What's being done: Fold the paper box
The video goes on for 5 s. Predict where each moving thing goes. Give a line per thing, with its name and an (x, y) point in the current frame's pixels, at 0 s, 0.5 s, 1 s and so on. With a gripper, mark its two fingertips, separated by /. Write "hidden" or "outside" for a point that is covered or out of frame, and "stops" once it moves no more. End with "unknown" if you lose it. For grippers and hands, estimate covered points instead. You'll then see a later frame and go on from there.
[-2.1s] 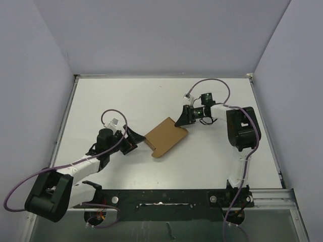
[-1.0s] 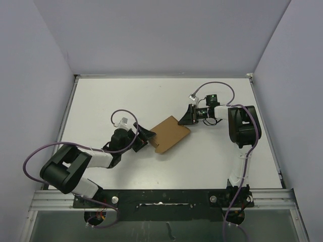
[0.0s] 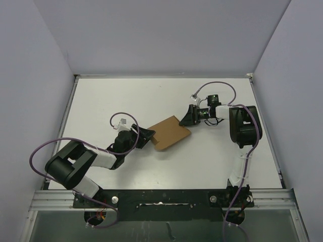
brown cardboard box: (170, 133) (165, 126) (161, 125) (160, 128) (161, 129) (162, 129) (167, 121) (170, 121) (168, 132) stops
robot's left gripper: (150, 136)/(154, 131) (147, 132)/(150, 127) (143, 131)/(146, 123) (146, 135)/(148, 127) (147, 135)/(149, 127) (147, 136)/(150, 124) (139, 133)/(144, 117) (129, 138)/(141, 132) (132, 144)/(144, 138) (135, 138)/(147, 132) (147, 136)/(158, 132)
robot's right gripper: (179, 124)/(182, 125) (186, 116)/(191, 106) (178, 137)/(177, 117) (170, 142)/(167, 123) (166, 137)/(164, 124) (165, 134)/(165, 125) (169, 128)/(171, 119) (168, 127)/(170, 124) (164, 133)/(169, 136) (186, 125)/(189, 123) (175, 136)/(176, 136)

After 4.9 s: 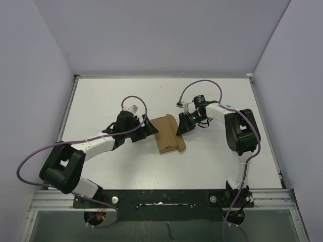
robot's left gripper: (146, 136)/(158, 131) (151, 138)/(158, 135) (144, 134)/(153, 131) (143, 138)/(152, 136) (145, 139)/(153, 137) stops
robot's right gripper: (177, 135)/(177, 134) (169, 141)/(169, 140) (178, 130)/(180, 128) (180, 160)/(175, 147) (175, 158)/(173, 152) (173, 152)/(172, 149) (174, 150)/(174, 148) (173, 149)/(172, 148) (171, 151)/(171, 146) (176, 149)/(175, 143) (175, 149)/(175, 147)

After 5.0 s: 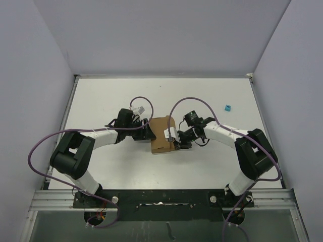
brown cardboard box: (163, 135) (163, 135) (165, 135) (169, 136) (173, 137) (173, 138) (171, 139) (168, 140) (165, 140) stops
robot's left gripper: (149, 138)/(155, 137) (150, 138)/(156, 137) (151, 138)/(157, 138) (161, 136)/(166, 140) (155, 139)/(158, 140) (160, 157)/(164, 157) (151, 147)/(156, 147) (150, 127)/(155, 127) (134, 120)/(140, 119) (149, 146)/(154, 155) (165, 162)/(167, 171)
robot's right gripper: (175, 149)/(175, 148) (172, 149)/(172, 147) (175, 146)/(174, 141) (187, 125)/(187, 124) (183, 119)/(183, 119) (178, 122)/(178, 121) (186, 127)/(186, 126) (185, 147)/(185, 146) (184, 149)/(183, 146) (183, 153)/(176, 137) (184, 151)/(179, 139)

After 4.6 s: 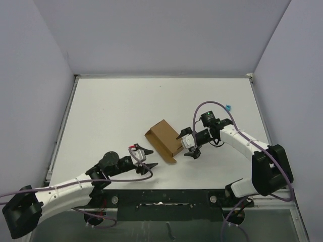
robot's left gripper: (154, 152)/(158, 162) (167, 160)/(169, 168) (172, 159)/(174, 166) (173, 159)/(174, 161) (173, 159)/(174, 160) (173, 158)/(173, 159) (172, 156)/(173, 157) (170, 155)/(171, 156) (169, 154)/(170, 155) (170, 153)/(171, 153) (171, 151)/(172, 152)
robot's right gripper: (184, 154)/(177, 139) (184, 150)/(179, 139) (182, 150)/(178, 140) (182, 150)/(178, 140) (183, 143)/(181, 133) (179, 136)/(181, 130) (180, 138)/(183, 135) stops

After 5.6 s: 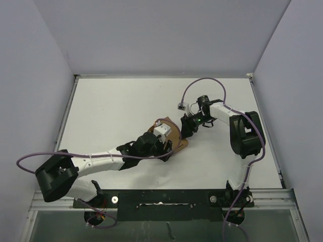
robot's left gripper: (164, 145)/(173, 151) (146, 150)/(158, 144) (147, 141)/(157, 131) (153, 133)/(158, 128) (158, 128)/(159, 126) (152, 137)/(163, 130) (157, 152)/(169, 144) (165, 152)/(174, 145) (168, 151)/(173, 148) (172, 150)/(174, 148) (149, 138)/(158, 130)

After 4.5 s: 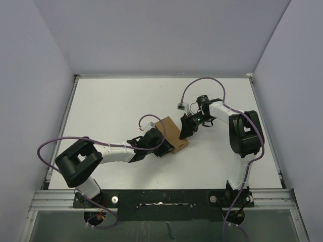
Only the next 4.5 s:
brown cardboard box: (172, 135) (172, 135) (172, 135) (171, 135) (173, 133) (179, 130) (182, 128) (184, 127) (179, 127) (178, 127)
robot's left gripper: (171, 150)/(174, 148) (148, 137)/(156, 129) (152, 130)/(158, 125) (155, 127)/(157, 125) (144, 137)/(153, 131) (157, 142)/(160, 140) (168, 132)/(171, 131) (178, 120)/(182, 119) (184, 117)/(188, 116) (153, 109)/(167, 111)
robot's right gripper: (180, 138)/(181, 135) (180, 138)/(181, 135) (179, 139)/(181, 136) (180, 138)/(181, 136) (184, 136)/(185, 136) (190, 134)/(191, 134) (196, 132)/(197, 131) (192, 129)/(193, 129) (206, 123)/(207, 122) (206, 118)/(215, 104)

